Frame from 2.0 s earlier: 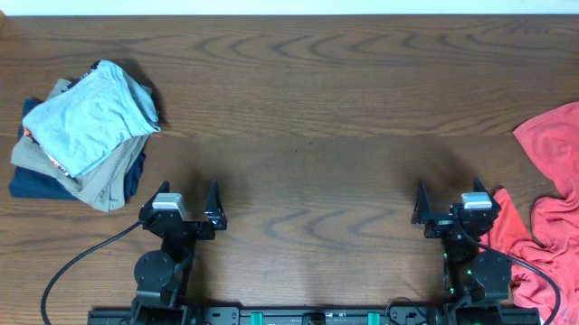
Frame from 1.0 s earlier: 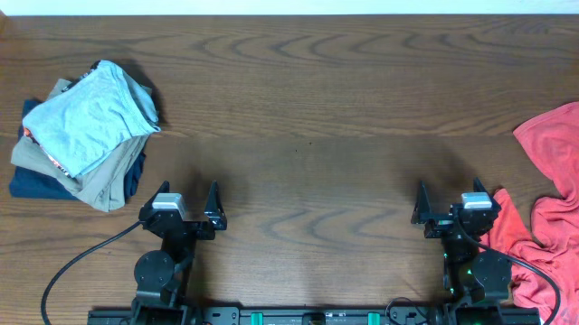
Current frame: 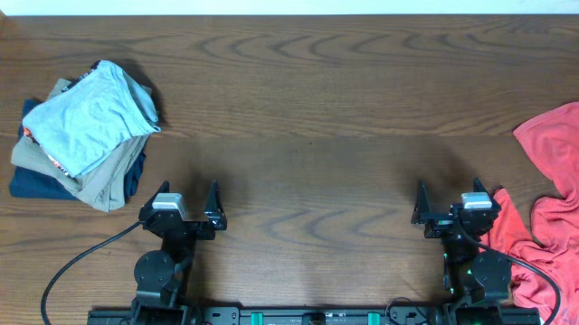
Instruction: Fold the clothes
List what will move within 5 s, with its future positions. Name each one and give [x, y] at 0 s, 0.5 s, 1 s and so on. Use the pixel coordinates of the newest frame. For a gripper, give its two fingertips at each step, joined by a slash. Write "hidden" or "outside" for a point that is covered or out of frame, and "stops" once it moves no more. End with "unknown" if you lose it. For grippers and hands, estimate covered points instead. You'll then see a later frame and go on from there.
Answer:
red t-shirt: [548, 215] [548, 215] [548, 215] [548, 215] [548, 215] [548, 215] [546, 214] [537, 212] [495, 195] [463, 190] [463, 190]
robot's left gripper: [169, 184]/[215, 185] [169, 184]/[215, 185] [169, 184]/[215, 185] [170, 184]/[215, 185] [182, 195]/[224, 193] [188, 196]/[231, 192] [193, 199]/[235, 194] [193, 199]/[235, 194] [194, 192]/[236, 187] [197, 192]/[238, 186] [219, 187]/[257, 175]
robot's right gripper: [420, 182]/[471, 180] [420, 182]/[471, 180] [420, 182]/[471, 180] [420, 182]/[470, 180] [414, 192]/[462, 191] [416, 185]/[463, 190] [442, 211]/[484, 228] [464, 216]/[464, 216] [354, 144]/[354, 144] [335, 162]/[369, 158] [418, 178]/[461, 190]

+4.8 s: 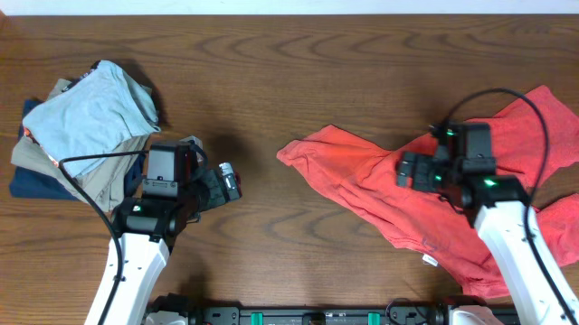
red t-shirt: [463, 190] [463, 190] [463, 190] [419, 181] [337, 164] [335, 164] [330, 163] [319, 159] [313, 156] [313, 157] [308, 158]
robot's left gripper: [201, 189]/[240, 176] [260, 191]/[296, 183] [338, 192]/[363, 187] [310, 167]/[311, 166] [219, 169]/[248, 148] [248, 238]/[284, 221] [276, 226]/[277, 225] [200, 203]/[233, 178] [258, 228]/[288, 214] [286, 237]/[309, 227] [243, 237]/[244, 236]
robot's right gripper: [400, 167]/[442, 175] [423, 182]/[466, 196] [423, 184]/[466, 197] [423, 184]/[466, 198] [423, 184]/[466, 198] [423, 184]/[466, 198] [423, 185]/[466, 198] [423, 185]/[466, 198] [423, 185]/[466, 199] [423, 185]/[466, 199] [431, 185]/[476, 201]

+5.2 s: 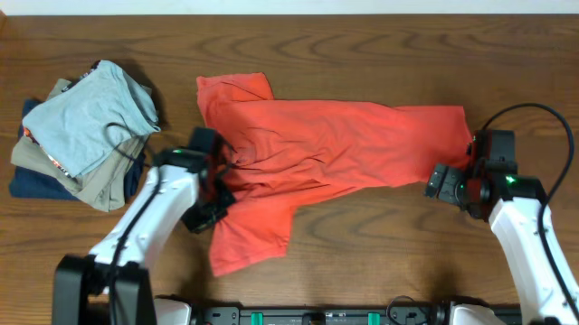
red t-shirt: [303, 159] [303, 161] [304, 162] [312, 162] [313, 164] [313, 164] [318, 168] [324, 173] [324, 173] [323, 172] [322, 167]
robot's right gripper: [432, 183]/[476, 200] [445, 169]/[483, 188] [460, 180]/[460, 180] [479, 111]/[502, 122] [451, 161]/[487, 178] [449, 167]/[478, 181] [458, 208]/[458, 208] [469, 171]/[498, 185] [460, 187]/[485, 199] [463, 193]/[463, 193] [481, 141]/[482, 141]

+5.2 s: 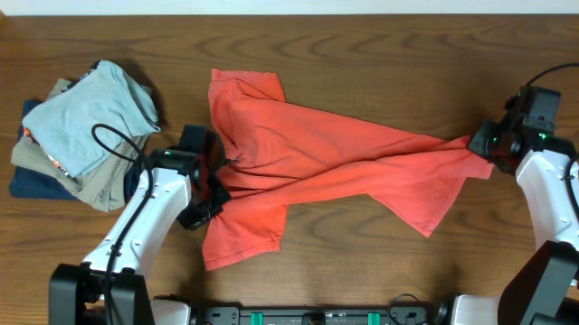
red t-shirt: [322, 165] [322, 168] [322, 168] [322, 168] [322, 168] [322, 168] [322, 168] [330, 164] [348, 155] [380, 159] [383, 130]
robot's left gripper: [212, 214]/[213, 214] [212, 214]/[213, 213] [212, 211]/[213, 211] [212, 211]/[213, 211] [213, 210]/[214, 209] [213, 210]/[214, 209] [213, 210]/[214, 209] [211, 194]/[212, 194] [190, 144]/[192, 144] [158, 117]/[159, 116] [202, 69]/[203, 69]
robot's right gripper: [481, 144]/[481, 144] [475, 202]/[478, 204] [481, 163]/[486, 166] [460, 153]/[496, 178] [480, 182]/[516, 211] [466, 186]/[486, 204] [470, 196]/[470, 196] [500, 183]/[500, 183] [550, 158]/[550, 158] outside [573, 97]/[573, 97]

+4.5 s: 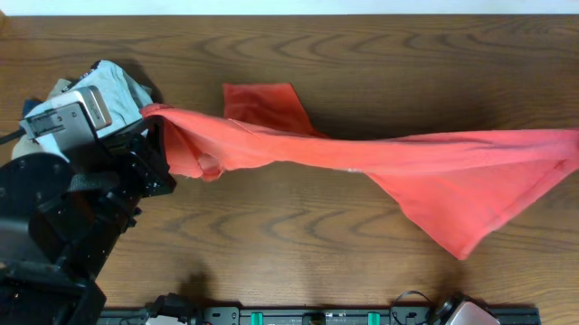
red t-shirt: [380, 159] [383, 130] [379, 71] [373, 47] [376, 125] [376, 143] [375, 143] [376, 163] [378, 188] [375, 191] [353, 105]
robot's left gripper: [158, 117]/[159, 116] [202, 69]/[203, 69] outside [191, 21]/[192, 21] [230, 170]/[231, 170] [231, 224]/[232, 224] [230, 204]/[231, 203] [195, 136]/[196, 136] [111, 134]/[112, 134] [164, 102]/[165, 102] [184, 21]/[185, 21]
robot's right gripper: outside [573, 97]/[573, 97] outside outside [549, 184]/[549, 184] [541, 212]/[541, 212] [535, 197]/[535, 197] outside outside outside [514, 43]/[514, 43]

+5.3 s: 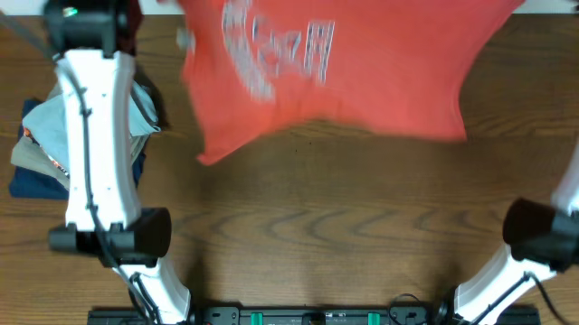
red t-shirt: [339, 54] [335, 47] [346, 119] [351, 152] [350, 143] [351, 130] stops
robot's left gripper: outside [163, 60]/[164, 59] [204, 179]/[205, 178] [205, 243]/[206, 243] [211, 188]/[212, 188] [217, 138]/[218, 137] [205, 173]/[232, 159] [225, 193]/[255, 185] [249, 189]/[272, 186] [264, 191]/[265, 191] [269, 164]/[270, 164]
robot's right gripper: outside [561, 65]/[561, 65] [518, 178]/[518, 178] [521, 234]/[521, 234] [513, 190]/[513, 190] [504, 140]/[506, 141] [485, 146]/[500, 156] [473, 172]/[480, 178] stops

